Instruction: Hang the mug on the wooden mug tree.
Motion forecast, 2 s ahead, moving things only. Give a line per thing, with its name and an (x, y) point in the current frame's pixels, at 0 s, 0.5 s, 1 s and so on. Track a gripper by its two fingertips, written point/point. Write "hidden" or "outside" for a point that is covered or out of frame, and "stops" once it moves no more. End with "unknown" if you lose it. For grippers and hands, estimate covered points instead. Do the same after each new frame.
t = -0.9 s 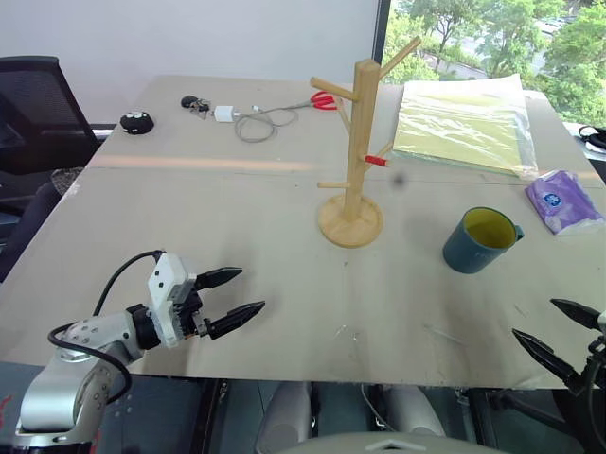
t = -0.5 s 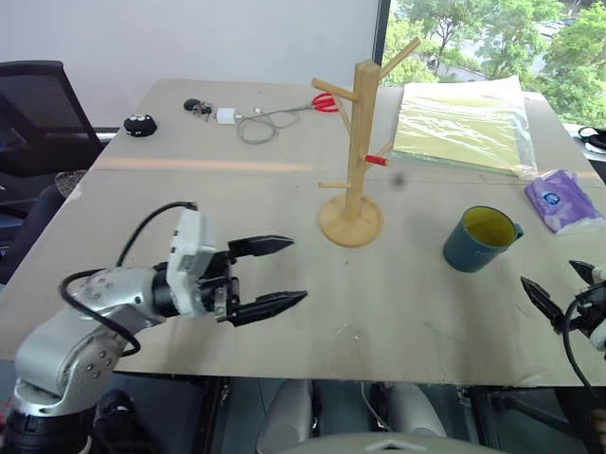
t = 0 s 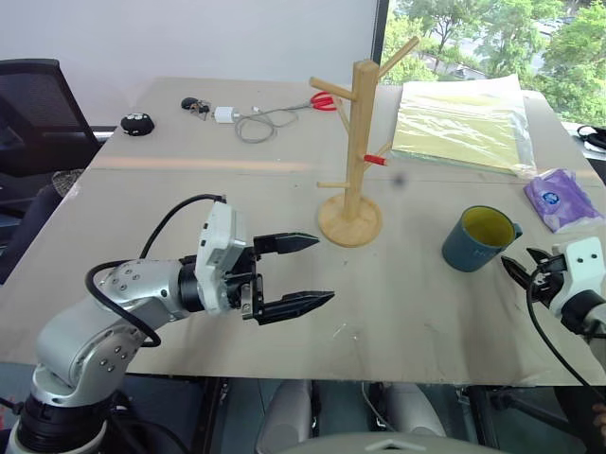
teal mug with yellow interior: (480, 239) (475, 237) (464, 228) (404, 215) (359, 191)
left gripper: (320, 240)/(335, 293) (313, 242)/(330, 295) (287, 234)/(310, 285) (252, 240)/(272, 290) (246, 244)/(268, 292)
right gripper: (501, 256)/(526, 249) (492, 245)/(507, 238) (488, 221)/(495, 214) (427, 190)/(433, 184) (383, 165)/(388, 158)

